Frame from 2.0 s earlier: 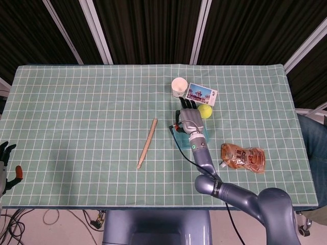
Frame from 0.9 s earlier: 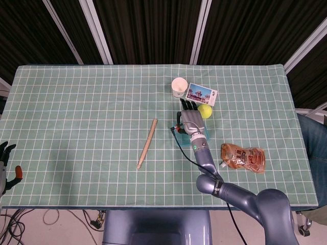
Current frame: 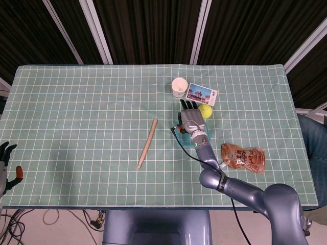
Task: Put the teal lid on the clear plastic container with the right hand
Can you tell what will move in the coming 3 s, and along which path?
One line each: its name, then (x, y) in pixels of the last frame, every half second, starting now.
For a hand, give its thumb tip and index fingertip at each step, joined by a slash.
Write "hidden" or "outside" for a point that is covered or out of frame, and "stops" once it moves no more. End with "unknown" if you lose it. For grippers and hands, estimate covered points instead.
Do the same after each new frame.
right robot hand: (179, 113)/(181, 100) (179, 113)/(181, 100) (178, 113)/(180, 100) (178, 114)/(179, 101) (180, 108)/(181, 94) (217, 117)/(213, 104) (239, 122)/(232, 109)

